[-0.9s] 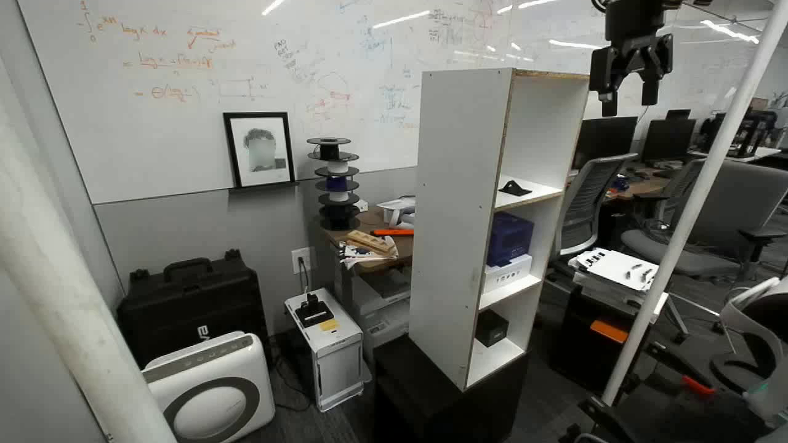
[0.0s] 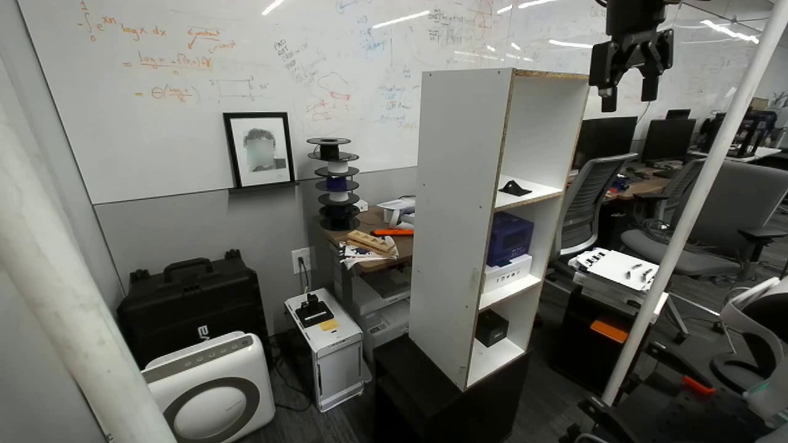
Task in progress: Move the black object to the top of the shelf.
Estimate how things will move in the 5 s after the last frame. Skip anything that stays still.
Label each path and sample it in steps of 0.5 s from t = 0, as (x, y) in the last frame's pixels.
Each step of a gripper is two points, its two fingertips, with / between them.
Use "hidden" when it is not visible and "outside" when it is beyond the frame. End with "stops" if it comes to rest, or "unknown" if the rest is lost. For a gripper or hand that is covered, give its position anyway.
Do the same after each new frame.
gripper: (648, 100)/(611, 112) (638, 105)/(605, 116) (599, 138)/(573, 150) (581, 177)/(558, 185) (575, 184)/(553, 189) (575, 187)/(553, 192) (545, 181)/(522, 184) (536, 189)/(514, 193) (537, 192)/(516, 197) (537, 185)/(515, 189) (521, 181)/(499, 184)

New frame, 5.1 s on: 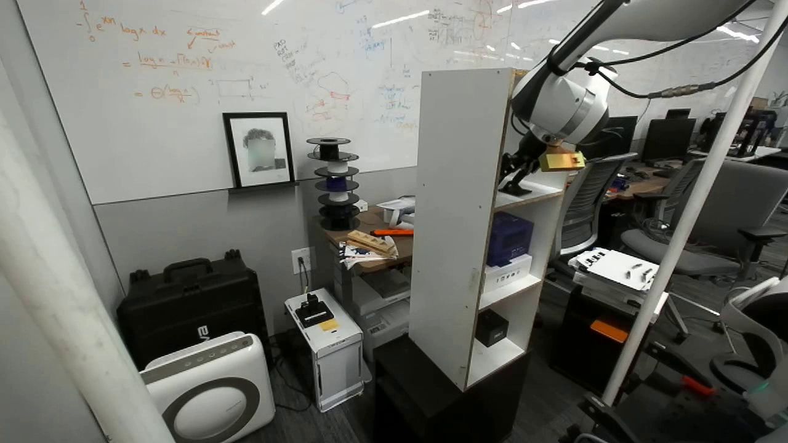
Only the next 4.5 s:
small black bracket: (515, 188) (513, 188) (531, 190) (553, 165) (573, 106) (592, 47) (566, 50) (535, 66) stops
gripper: (515, 183)/(496, 185) (506, 188)/(498, 188) (523, 191)/(514, 192) (554, 182)/(545, 182) (578, 131)/(568, 130) (593, 40)/(581, 38) (563, 42)/(553, 38) (548, 50)/(525, 42) (537, 39)/(506, 27) (526, 99)/(498, 88)

